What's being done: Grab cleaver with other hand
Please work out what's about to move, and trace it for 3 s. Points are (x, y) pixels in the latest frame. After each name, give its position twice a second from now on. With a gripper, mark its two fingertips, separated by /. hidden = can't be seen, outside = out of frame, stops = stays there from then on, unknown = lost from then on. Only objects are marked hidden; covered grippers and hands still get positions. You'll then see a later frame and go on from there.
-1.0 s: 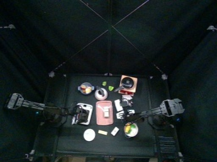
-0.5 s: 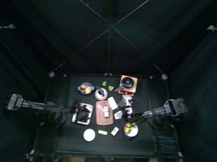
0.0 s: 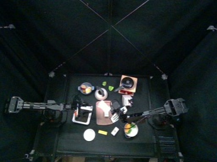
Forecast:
white toy cleaver: (106, 108) (101, 110) stops
robot's right gripper: (111, 113)/(113, 111) (108, 114)/(110, 112) (106, 115)/(108, 112) (106, 114)/(108, 111) (106, 114)/(107, 111) (106, 114)/(108, 111) (105, 117)/(110, 110)

